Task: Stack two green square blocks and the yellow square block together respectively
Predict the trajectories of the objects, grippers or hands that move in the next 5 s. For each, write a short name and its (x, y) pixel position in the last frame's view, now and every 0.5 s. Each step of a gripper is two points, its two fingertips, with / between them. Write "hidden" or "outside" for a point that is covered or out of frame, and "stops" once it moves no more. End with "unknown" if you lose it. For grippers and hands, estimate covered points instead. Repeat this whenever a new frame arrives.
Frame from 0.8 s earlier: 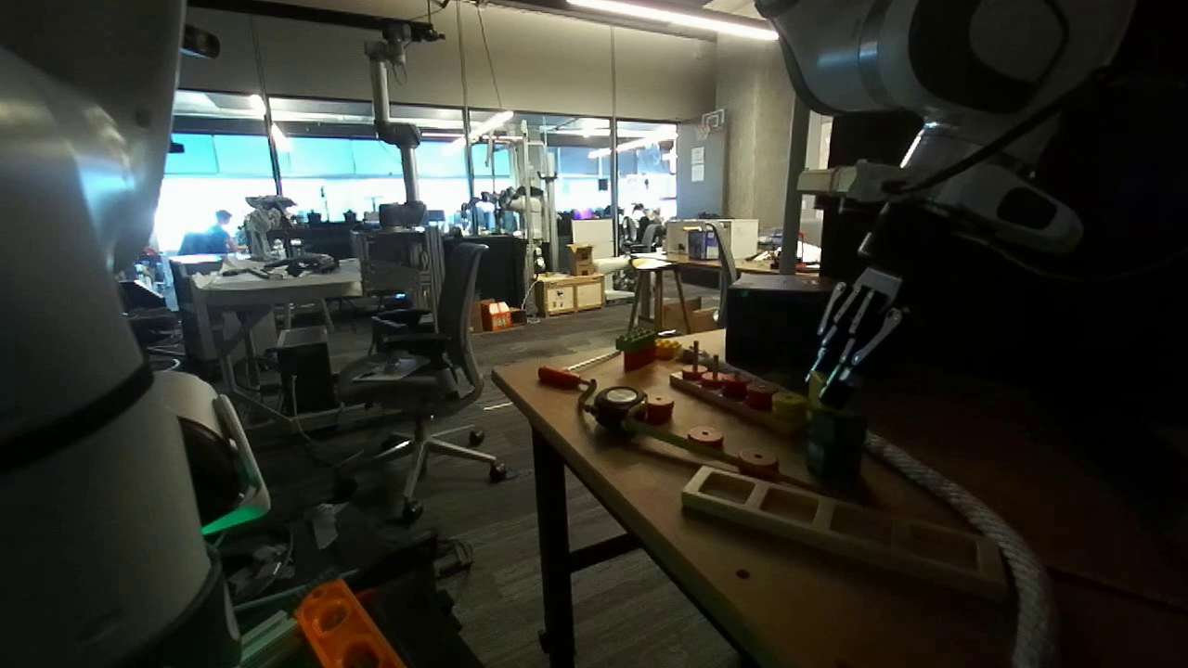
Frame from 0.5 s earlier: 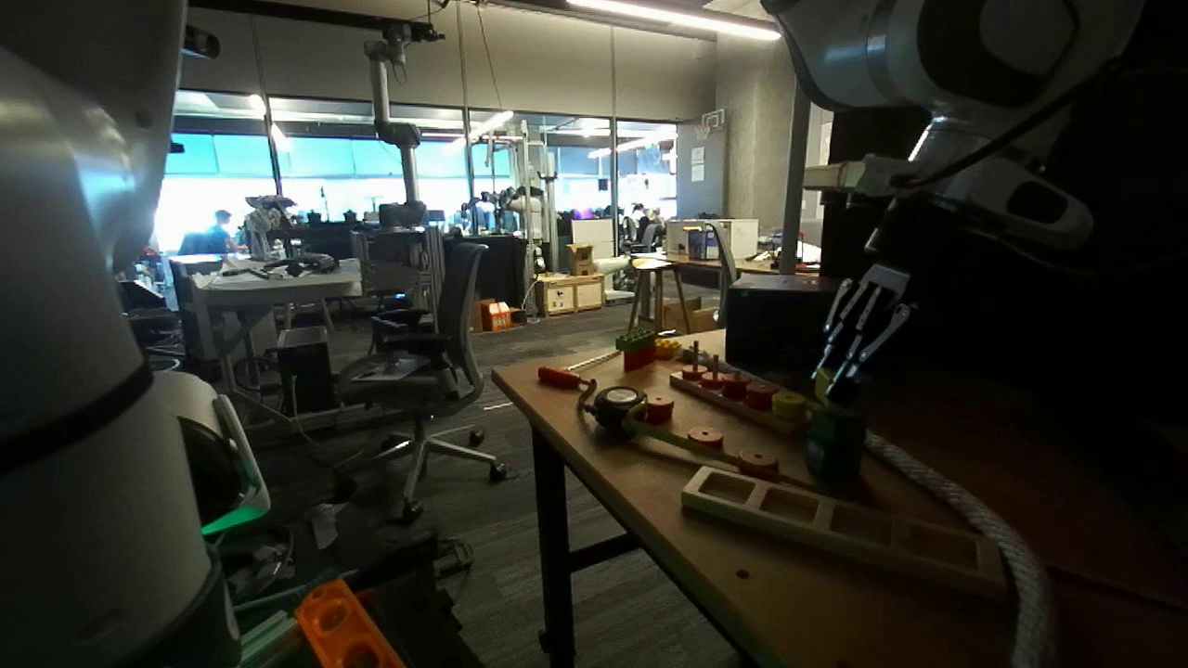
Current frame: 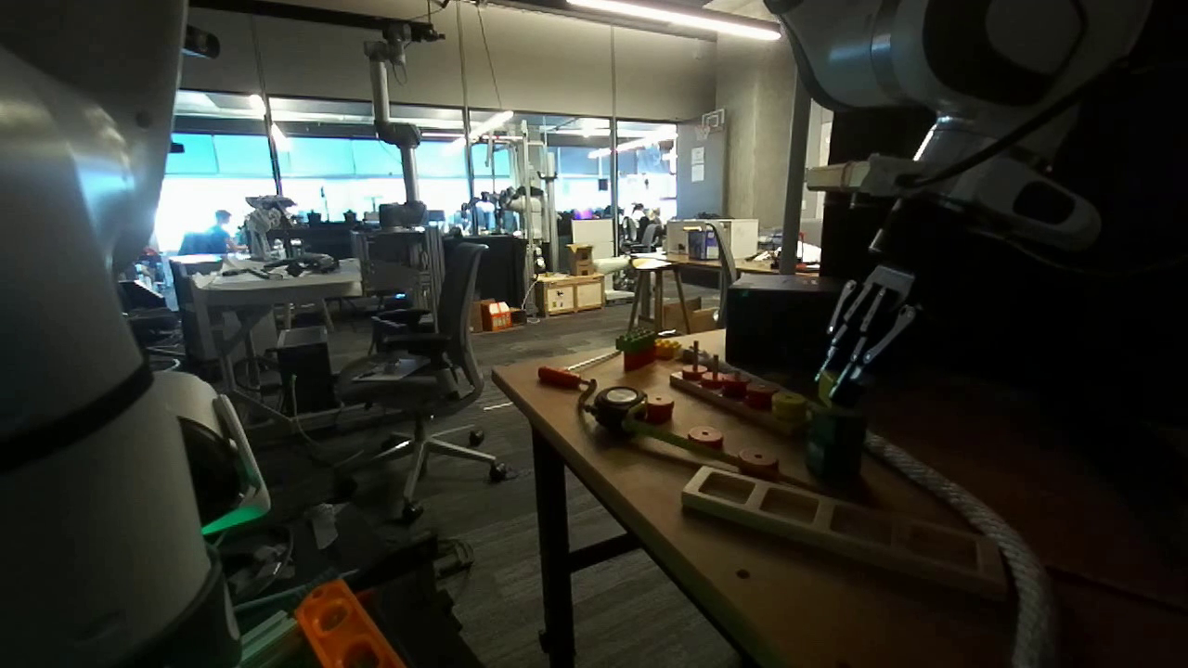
robot gripper: (820, 386)/(839, 403) (822, 393)/(843, 411) (821, 392)/(845, 413) (815, 384)/(857, 422) (814, 382)/(864, 423) (819, 381)/(868, 421) (825, 381)/(873, 420) (830, 380)/(878, 420) (834, 380)/(882, 421) (833, 376)/(882, 415) (828, 367)/(880, 401)

